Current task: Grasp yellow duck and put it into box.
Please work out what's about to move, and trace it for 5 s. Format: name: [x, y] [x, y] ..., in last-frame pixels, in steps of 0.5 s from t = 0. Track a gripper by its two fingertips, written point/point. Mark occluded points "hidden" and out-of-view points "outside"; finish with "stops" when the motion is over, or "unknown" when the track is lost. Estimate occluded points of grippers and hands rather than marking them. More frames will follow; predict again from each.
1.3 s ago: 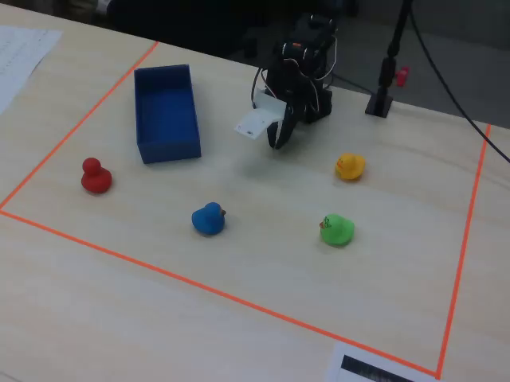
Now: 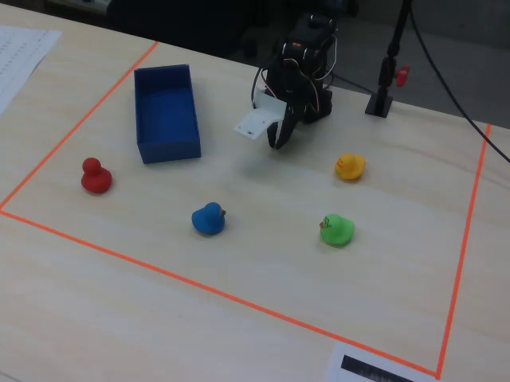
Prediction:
yellow rubber duck: [350, 166] [350, 166] [350, 166] [350, 166] [350, 166] [350, 166] [350, 166] [343, 166] [301, 131] [157, 98] [157, 129]
gripper: [274, 149]/[274, 149] [274, 149]/[274, 149] [273, 110]/[300, 121] [299, 119]/[330, 136] [325, 124]/[359, 141] [340, 138]/[375, 154] [337, 153]/[372, 170] [336, 164]/[355, 174] [302, 140]/[306, 143] [156, 104]/[156, 107] [158, 100]/[156, 119]

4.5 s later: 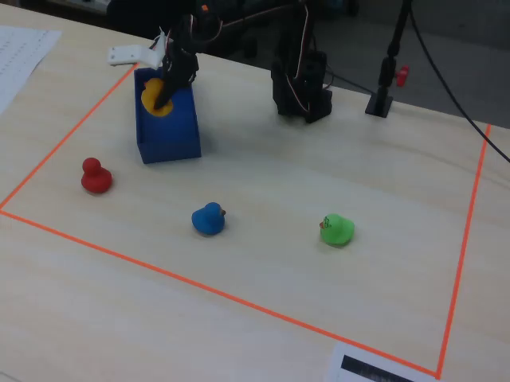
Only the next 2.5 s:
yellow rubber duck: [157, 98] [157, 129] [168, 120] stops
gripper: [156, 104]/[156, 107] [158, 100]/[156, 119] [203, 109]/[203, 109] [267, 137]/[267, 137] [268, 145]/[268, 145] [268, 145]/[268, 145]

